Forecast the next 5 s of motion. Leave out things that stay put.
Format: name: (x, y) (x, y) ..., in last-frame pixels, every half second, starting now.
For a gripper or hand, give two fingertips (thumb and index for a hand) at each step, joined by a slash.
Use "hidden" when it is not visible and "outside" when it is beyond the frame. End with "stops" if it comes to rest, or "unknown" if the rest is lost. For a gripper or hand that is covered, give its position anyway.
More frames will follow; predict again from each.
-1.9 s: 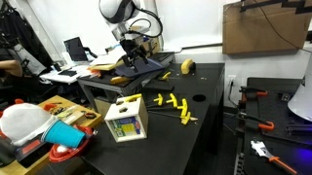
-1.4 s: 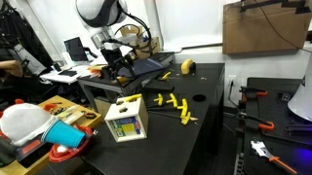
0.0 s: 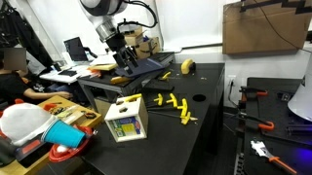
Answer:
hand on the right: (69, 94)/(71, 97) (53, 97)/(55, 99) (59, 97)/(61, 100) (67, 96)/(70, 100) (77, 99)/(79, 102) (80, 101)/(83, 104) (77, 98)/(79, 102) (74, 96)/(76, 100) stops
gripper: (136, 68)/(131, 74) (138, 67)/(133, 73) (138, 68)/(133, 74) (135, 73)/(130, 80) (139, 76)/(134, 84) (139, 83)/(136, 90) (138, 88)/(136, 95) (137, 89)/(137, 96) (137, 91)/(137, 97) (132, 94)/(132, 101) (133, 96)/(133, 102)

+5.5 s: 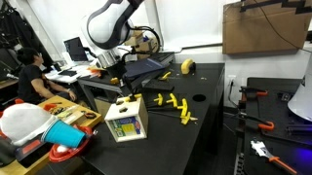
yellow T-handle hex key: (134, 101) (133, 96) (132, 91) (129, 80) (126, 70) (126, 65) (129, 64) (134, 65) (139, 66) (145, 66) (149, 68)
gripper: (133, 97)/(133, 100) (133, 97)/(133, 98) (132, 88)/(132, 89) (130, 78)/(130, 79) (126, 68)/(125, 69) (125, 59)/(122, 60) (128, 60)/(125, 60) (133, 61)/(130, 61) (139, 60)/(137, 60) (146, 63)/(144, 63) (151, 66)/(149, 66)

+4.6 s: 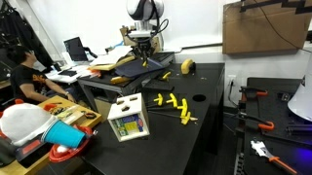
yellow T-handle hex key: (146, 67) (149, 69) (152, 70) (155, 70) (157, 70) (157, 72) stops
hand on the right: (74, 99)/(76, 103) (70, 92)/(71, 95) (70, 90)/(74, 92) (71, 89)/(74, 92) (71, 89)/(74, 92) (71, 89)/(74, 92) (71, 89)/(74, 92) (71, 89)/(74, 92) (71, 89)/(74, 92) (71, 89)/(74, 92) (66, 85)/(69, 88)
gripper: (147, 63)/(145, 63) (151, 66)/(149, 66) (154, 67)/(152, 66) (159, 66)/(157, 66) (159, 67)/(157, 66) (159, 70)/(157, 70) (161, 69)/(159, 69) (161, 70)/(159, 69) stops

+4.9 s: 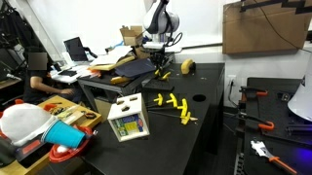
hand on the right: (71, 89)/(74, 92) (56, 74)/(59, 77) (73, 73)/(76, 73) (72, 73)/(76, 74) (66, 72)/(70, 72) (67, 72)/(71, 71) (71, 72)/(75, 72) (72, 72)/(76, 73) (70, 72)/(73, 73) (65, 72)/(68, 72) (60, 88)/(64, 90)
gripper: (160, 72)/(158, 71) (160, 71)/(158, 70) (160, 70)/(158, 70) (160, 71)/(158, 71) (160, 71)/(158, 71) (160, 71)/(158, 71) (160, 73)/(158, 72) (161, 74)/(159, 73) (164, 73)/(156, 72) (169, 65)/(157, 65) (177, 56)/(163, 61)

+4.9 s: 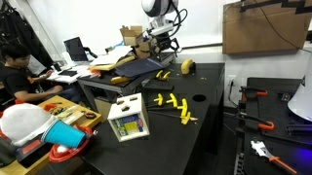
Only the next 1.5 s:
hand on the right: (59, 87)/(63, 89) (65, 96)/(68, 99) (73, 98)/(75, 102) (81, 99)/(83, 103)
gripper: (176, 58)/(162, 62) (181, 51)/(167, 58) (181, 41)/(170, 49) (180, 33)/(173, 39)

